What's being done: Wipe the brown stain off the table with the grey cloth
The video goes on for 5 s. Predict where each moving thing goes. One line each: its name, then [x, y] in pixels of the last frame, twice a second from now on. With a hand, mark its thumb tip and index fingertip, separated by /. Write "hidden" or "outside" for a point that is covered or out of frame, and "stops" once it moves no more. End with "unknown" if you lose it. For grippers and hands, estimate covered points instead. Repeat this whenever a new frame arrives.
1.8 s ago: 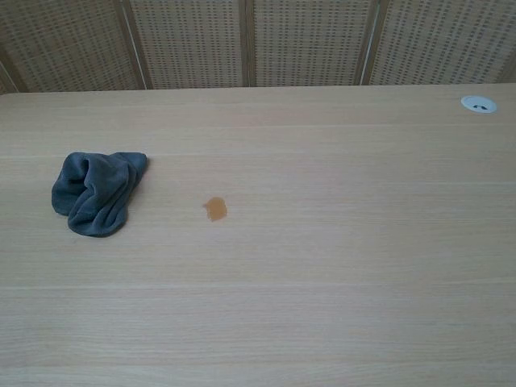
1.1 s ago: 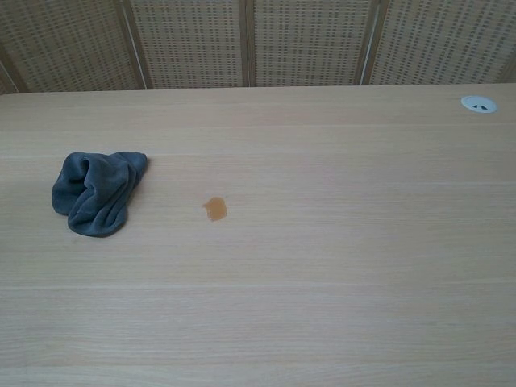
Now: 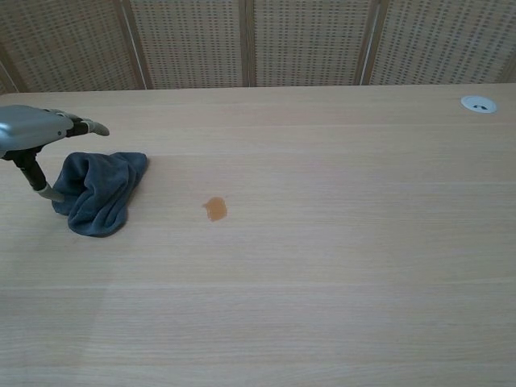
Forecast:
grey cloth: [98, 190] [96, 193] [85, 192] [95, 135] [154, 127] [217, 141] [242, 180] [238, 202] [233, 198] [216, 200] [166, 200]
five-fingered robot hand: [63, 199]/[108, 134] [81, 206]/[109, 165] [70, 192]/[82, 164] [69, 120]/[73, 92] [129, 105]/[133, 78] [198, 116]/[204, 90] [222, 155]/[235, 132] [219, 174]/[234, 155] [214, 179]/[225, 158] [183, 192]/[195, 169] [120, 191]/[134, 169]

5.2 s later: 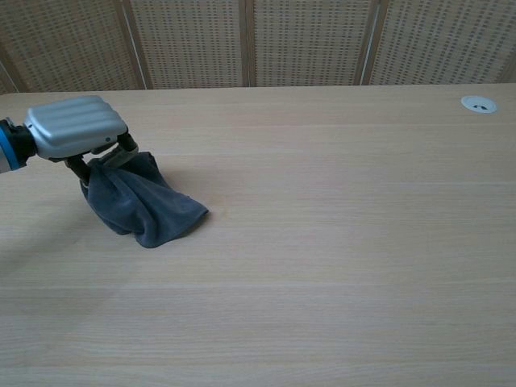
grey cloth: [139, 199] [155, 210] [198, 207] [255, 206] [265, 214] [226, 207] [148, 192] [75, 122] [92, 108] [115, 119] [96, 160]
five-fingered robot hand: [90, 188]/[105, 167] [139, 194]/[153, 175] [198, 193]/[209, 172] [245, 182]/[258, 161] [241, 194]/[252, 173] [187, 188]/[199, 169] [108, 171]/[120, 151] [39, 93]/[49, 71] [59, 81]/[65, 59] [86, 89]/[103, 46] [61, 125]/[105, 62]

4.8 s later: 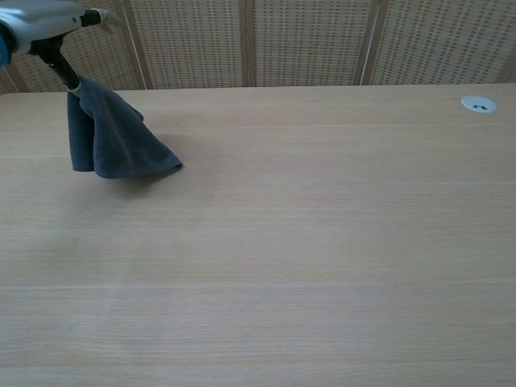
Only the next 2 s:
grey cloth: [116, 137] [67, 194] [72, 199] [76, 203] [76, 203]
five-fingered robot hand: [87, 98]/[121, 27] [23, 164]/[82, 113] [41, 144]/[92, 84] [56, 128]/[99, 61] outside

